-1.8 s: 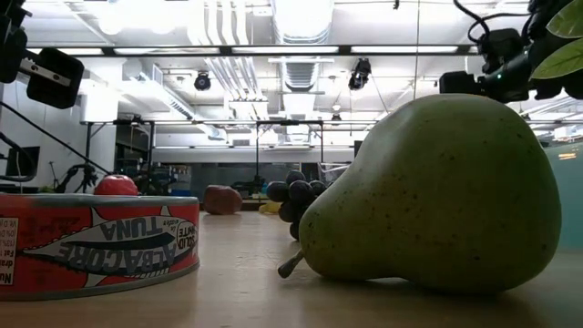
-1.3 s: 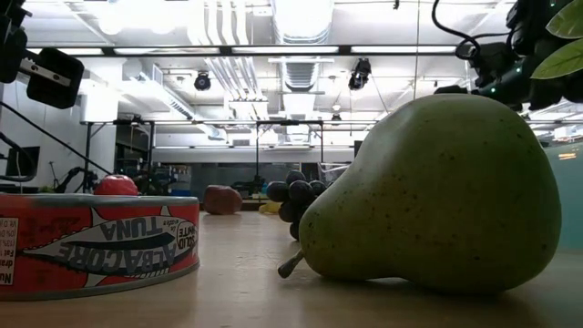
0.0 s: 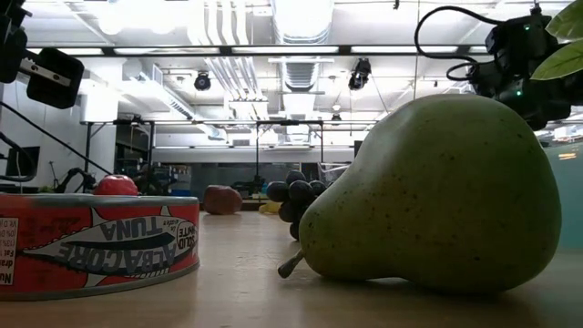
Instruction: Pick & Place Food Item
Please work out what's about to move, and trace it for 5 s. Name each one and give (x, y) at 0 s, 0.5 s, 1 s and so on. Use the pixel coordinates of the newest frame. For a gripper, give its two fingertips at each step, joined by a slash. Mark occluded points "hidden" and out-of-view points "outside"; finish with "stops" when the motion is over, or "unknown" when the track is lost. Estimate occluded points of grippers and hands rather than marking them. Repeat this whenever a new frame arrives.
robot's right gripper: (450, 131)/(470, 130) (447, 131)/(468, 130) (444, 132)/(464, 131) (441, 137)/(466, 135) (438, 129)/(464, 127) (430, 85)/(455, 80) (407, 10)/(429, 12) outside outside outside outside

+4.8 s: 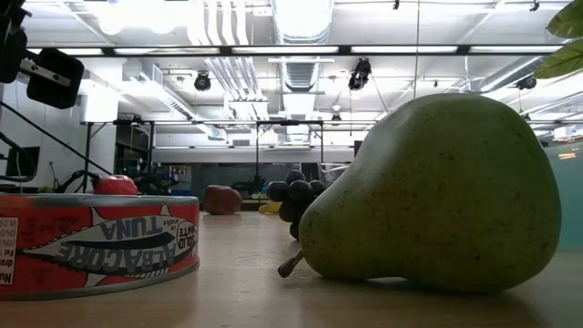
robot's left gripper: outside outside outside outside outside (24, 33)/(24, 33) outside outside outside outside outside

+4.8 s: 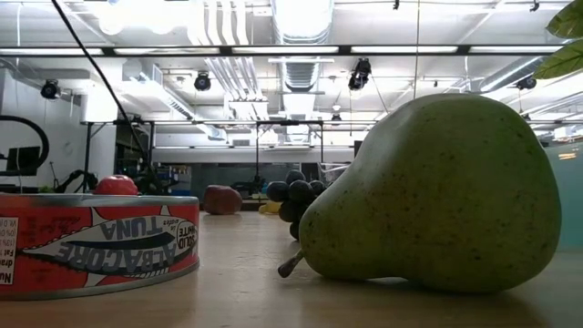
orange water bottle: hidden hidden hidden hidden hidden hidden hidden hidden (22, 28) (44, 25) (115, 67)
robot's left gripper: outside outside outside outside outside outside outside outside outside outside (101, 10)/outside

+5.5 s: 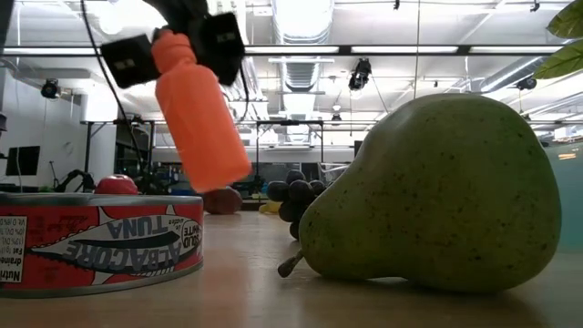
orange water bottle: (199, 116) (176, 123) (160, 137) (151, 144) stops
robot's left gripper: (152, 61)/(190, 50) (151, 57)/(192, 62) (139, 72)/(180, 79) (132, 80)/(174, 87) (131, 80)/(177, 85) (123, 65)/(189, 71) (121, 38)/(178, 27) (152, 37)/outside (145, 25)/outside (156, 66)/(156, 39) (161, 84)/(158, 59)

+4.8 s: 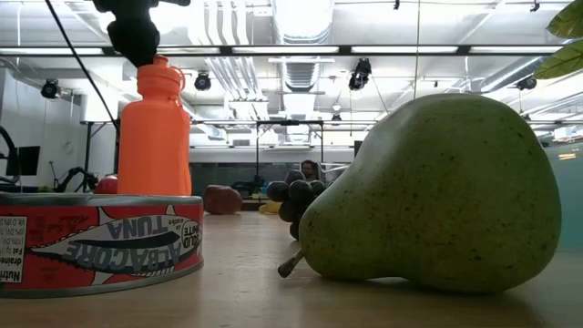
orange water bottle: (155, 144) (155, 144) (155, 144) (155, 144) (156, 144) (206, 125) (269, 102) (312, 92) (323, 101) (348, 110) (348, 117)
robot's left gripper: (158, 82)/(155, 57) (164, 91)/(161, 68) (163, 104)/(159, 83) (164, 100)/(160, 79) (163, 97)/(161, 84) (179, 89)/(177, 74) (259, 54)/(263, 36) (278, 49)/(281, 28) (295, 57)/(301, 35) (331, 62)/(338, 42) (332, 70)/(339, 52)

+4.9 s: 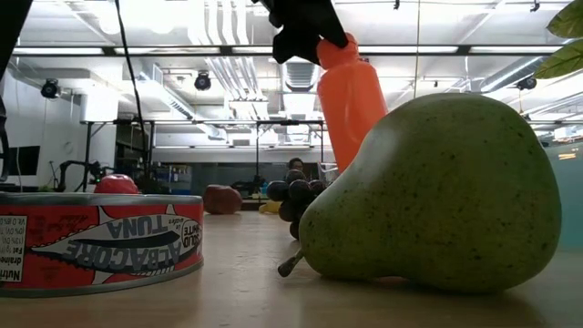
orange water bottle: (353, 114) (325, 128) (321, 136) (317, 145) (314, 153) stops
robot's left gripper: (333, 66)/(341, 48) (312, 84)/(319, 71) (309, 101)/(316, 91) (303, 115)/(310, 106) (304, 114)/(311, 105) (302, 115)/(313, 100) (283, 80)/(292, 61) (223, 9)/outside (178, 12)/outside stops

